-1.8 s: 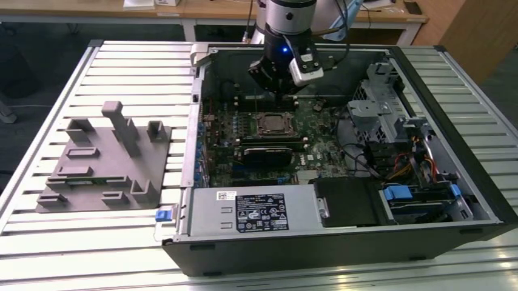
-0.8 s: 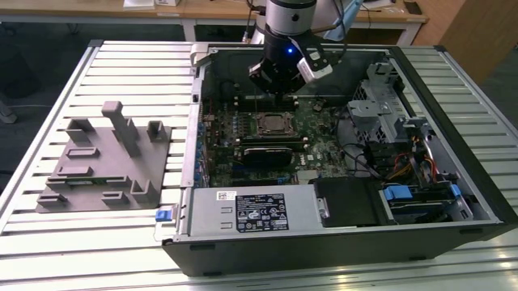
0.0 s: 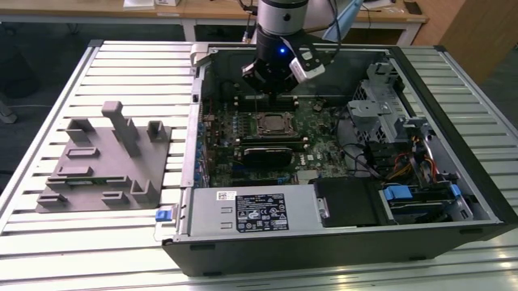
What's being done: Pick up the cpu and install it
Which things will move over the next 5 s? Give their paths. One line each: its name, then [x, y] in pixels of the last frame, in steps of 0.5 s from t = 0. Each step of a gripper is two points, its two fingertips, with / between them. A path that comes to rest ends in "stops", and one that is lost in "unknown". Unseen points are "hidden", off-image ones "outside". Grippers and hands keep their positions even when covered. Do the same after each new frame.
gripper: [272, 110]/[272, 110] [268, 110]/[267, 110] [265, 110]/[264, 110] [263, 110]/[262, 110] [261, 110]/[261, 110] [257, 110]/[257, 110] [254, 109]/[253, 109] [252, 105]/[251, 105] stops

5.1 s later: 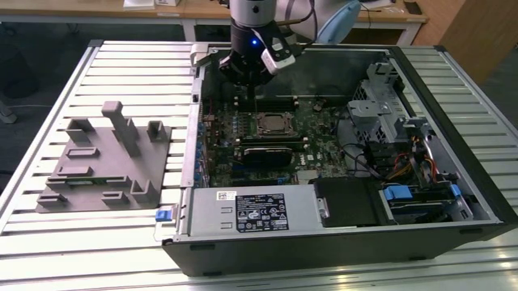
metal CPU socket lever: [256, 101] [256, 101] [257, 101] [259, 101] [262, 102] [265, 103] stops
gripper: [251, 102]/[250, 102] [252, 102]/[251, 102] [254, 102]/[254, 102] [257, 102]/[256, 102] [259, 102]/[259, 102] stops

